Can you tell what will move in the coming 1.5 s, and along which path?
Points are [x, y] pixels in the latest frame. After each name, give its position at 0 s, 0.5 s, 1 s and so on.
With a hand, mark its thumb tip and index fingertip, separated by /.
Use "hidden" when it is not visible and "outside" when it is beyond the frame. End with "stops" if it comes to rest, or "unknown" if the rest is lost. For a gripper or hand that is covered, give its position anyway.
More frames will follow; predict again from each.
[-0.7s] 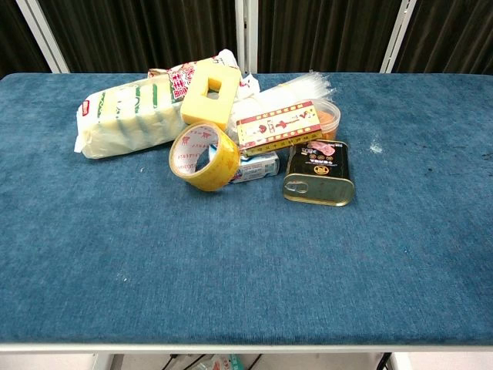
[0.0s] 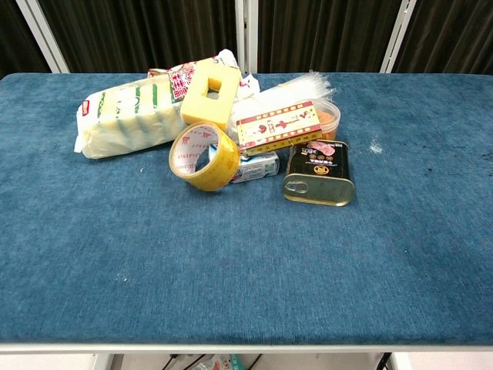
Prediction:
yellow and red spice box: [279, 128] [279, 128] [278, 127] [271, 103]
right robot hand: outside [325, 150]/[289, 74] [278, 151]/[254, 106] [273, 126]/[251, 83]

